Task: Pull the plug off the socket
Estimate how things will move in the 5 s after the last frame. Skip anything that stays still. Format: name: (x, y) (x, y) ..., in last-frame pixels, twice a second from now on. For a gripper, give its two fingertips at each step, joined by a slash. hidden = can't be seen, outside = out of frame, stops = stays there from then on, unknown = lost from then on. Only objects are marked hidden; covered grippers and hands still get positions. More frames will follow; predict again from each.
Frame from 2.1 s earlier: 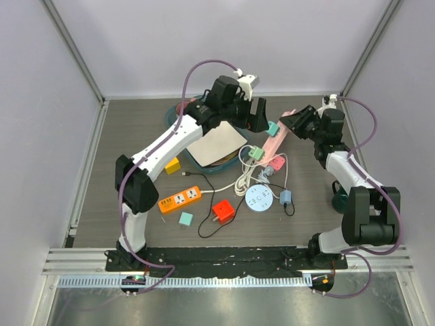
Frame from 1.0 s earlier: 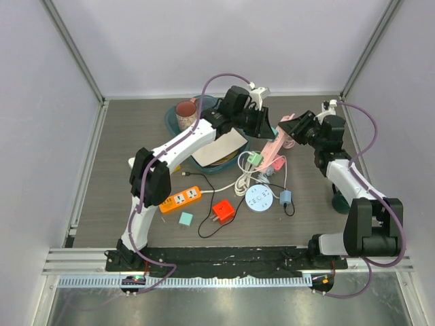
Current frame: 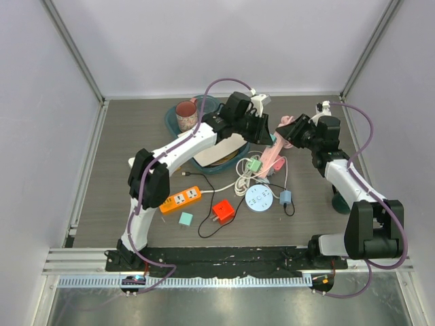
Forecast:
pink power strip: (275, 151) (276, 151) (281, 151) (291, 148) (290, 149) (290, 151) (289, 151) (287, 154) (281, 159) (277, 163) (277, 164)
teal plug: (271, 139) (267, 138) (263, 135) (246, 126) (186, 134) (135, 166) (133, 191) (137, 198) (137, 198) (137, 198) hidden
light green plug with white cable: (255, 166) (257, 166) (261, 167) (268, 167) (267, 168) (266, 169) (266, 170) (265, 173) (261, 178) (259, 182) (260, 182)
robot's left gripper: (267, 140)/(271, 142) (266, 142)/(270, 143) (258, 133)/(262, 134) (251, 130)/(256, 131) (162, 123)/(167, 121) (126, 166)/(130, 161) (133, 196)/(135, 190) (126, 196)/(136, 177) (170, 152)/(187, 146) (232, 154)/(248, 160) (248, 174)/(261, 181)
robot's right gripper: (280, 130)/(285, 133) (279, 131)/(284, 134) (294, 134)/(299, 137) (294, 135)/(299, 138) (294, 135)/(299, 138) (294, 137)/(299, 140) (294, 137)/(299, 140) (293, 138)/(298, 141) (283, 141)/(288, 144) (281, 143)/(285, 145) (281, 143)/(285, 146)

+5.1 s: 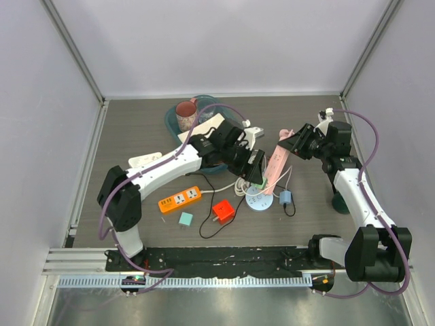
pink power strip: (277, 164) (277, 163) (276, 162) (276, 162) (273, 161) (273, 161) (281, 162) (280, 147) (277, 138) (272, 130) (268, 126)
light green plug with white cable: (260, 183) (259, 182) (258, 181) (257, 179) (253, 176) (250, 172) (247, 161) (245, 163) (253, 174) (262, 181) (278, 176)
robot's left gripper: (249, 175)/(262, 182) (258, 182)/(260, 184) (256, 182)/(260, 184) (252, 179)/(257, 182) (250, 176)/(254, 179) (246, 172)/(250, 175) (245, 158)/(250, 159) (239, 160)/(244, 162) (247, 173)/(252, 176) (257, 181)/(262, 183) (274, 176)/(279, 179)
robot's right gripper: (280, 143)/(285, 146) (281, 144)/(286, 146) (283, 145)/(287, 147) (282, 145)/(287, 147) (283, 144)/(288, 147) (281, 142)/(286, 145) (284, 143)/(290, 144) (288, 129)/(294, 131) (294, 116)/(298, 120) (283, 108)/(291, 121) (299, 87)/(312, 100)

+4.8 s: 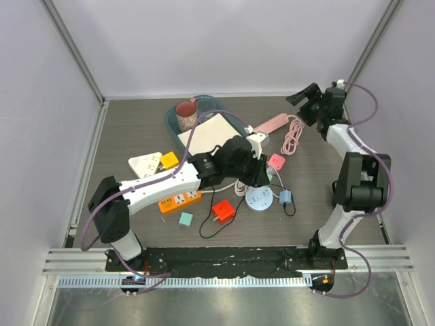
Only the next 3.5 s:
light green plug with white cable: (266, 179) (292, 175) (309, 180) (310, 189) stops
robot's left gripper: (264, 180)/(269, 182) (290, 174)/(295, 176) (307, 177)/(315, 179) (295, 173)/(314, 180) (267, 143)/(287, 152) (189, 150)/(212, 154) (168, 161)/(189, 161) (167, 162)/(188, 162)
robot's right gripper: (288, 99)/(298, 112) (319, 81)/(337, 92) (315, 91)/(333, 102) (309, 99)/(326, 110) (304, 114)/(321, 125) (293, 144)/(309, 154) (283, 162)/(296, 171) (283, 159)/(296, 168)

